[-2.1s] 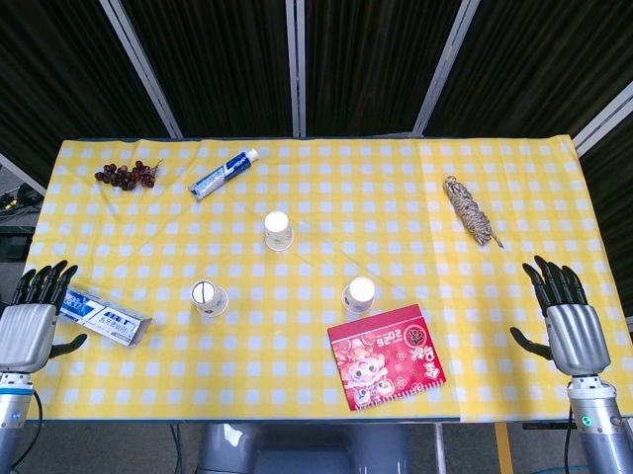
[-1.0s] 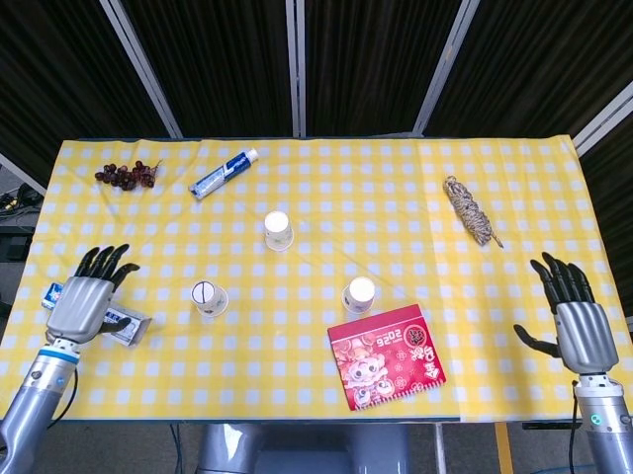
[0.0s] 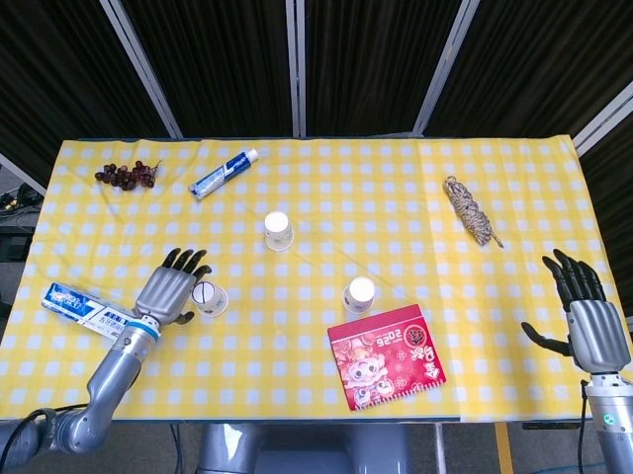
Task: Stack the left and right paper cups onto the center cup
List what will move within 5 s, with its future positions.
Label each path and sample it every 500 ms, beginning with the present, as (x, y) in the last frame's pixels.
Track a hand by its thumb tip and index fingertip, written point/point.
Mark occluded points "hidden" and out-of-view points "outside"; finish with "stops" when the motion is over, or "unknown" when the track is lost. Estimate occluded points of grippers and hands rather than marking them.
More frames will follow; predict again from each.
white paper cup with black line: (209, 298) (209, 294) (214, 269) (236, 228) (269, 215) (273, 215) (274, 217) (277, 226) stops
left robot hand: (193, 314)/(211, 271) (199, 305)/(209, 274) (203, 281)/(212, 252) (224, 240)/(234, 211) (258, 224)/(269, 198) (262, 224)/(274, 197) (262, 227)/(274, 197) (255, 235)/(277, 174) (211, 256)/(224, 190) (136, 299)/(133, 231) (104, 321)/(93, 253)
right robot hand: (522, 323)/(543, 257) (522, 323)/(544, 257) (525, 322)/(547, 256) (533, 317)/(559, 251) (540, 313)/(568, 248) (542, 312)/(571, 247) (543, 311)/(572, 247) (542, 312)/(571, 248) (539, 313)/(565, 249) (507, 307)/(520, 245) (442, 309)/(439, 252)

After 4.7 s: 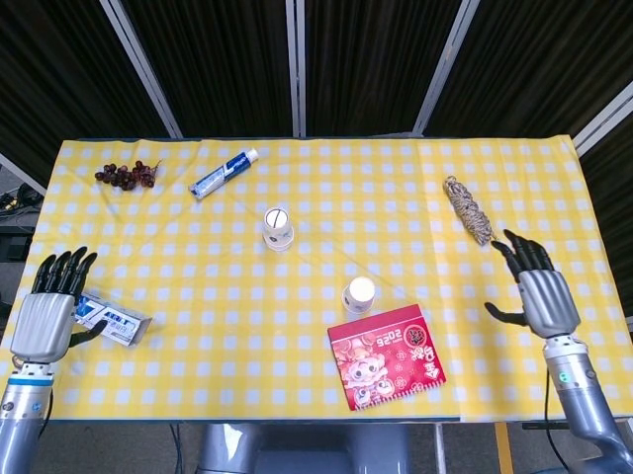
white paper cup: (359, 295) (359, 295) (359, 295) (359, 295) (355, 292) (340, 272) (314, 239) (292, 223) (276, 220) (273, 215) (279, 222)
left robot hand: (106, 321)/(96, 253) (103, 321)/(92, 253) (100, 322)/(87, 253) (99, 320)/(84, 251) (100, 321)/(86, 251) (99, 320)/(85, 250) (98, 318)/(84, 248) (95, 316)/(82, 246) (94, 314)/(80, 245) (96, 315)/(82, 246) (98, 316)/(86, 247)
right robot hand: (486, 303)/(492, 242) (413, 312)/(405, 259) (355, 318)/(337, 273) (357, 310)/(344, 273) (355, 306)/(347, 278) (340, 286)/(333, 260) (315, 255)/(308, 229) (292, 238)/(285, 213) (275, 235)/(267, 209) (272, 231)/(262, 205) (277, 224)/(257, 179)

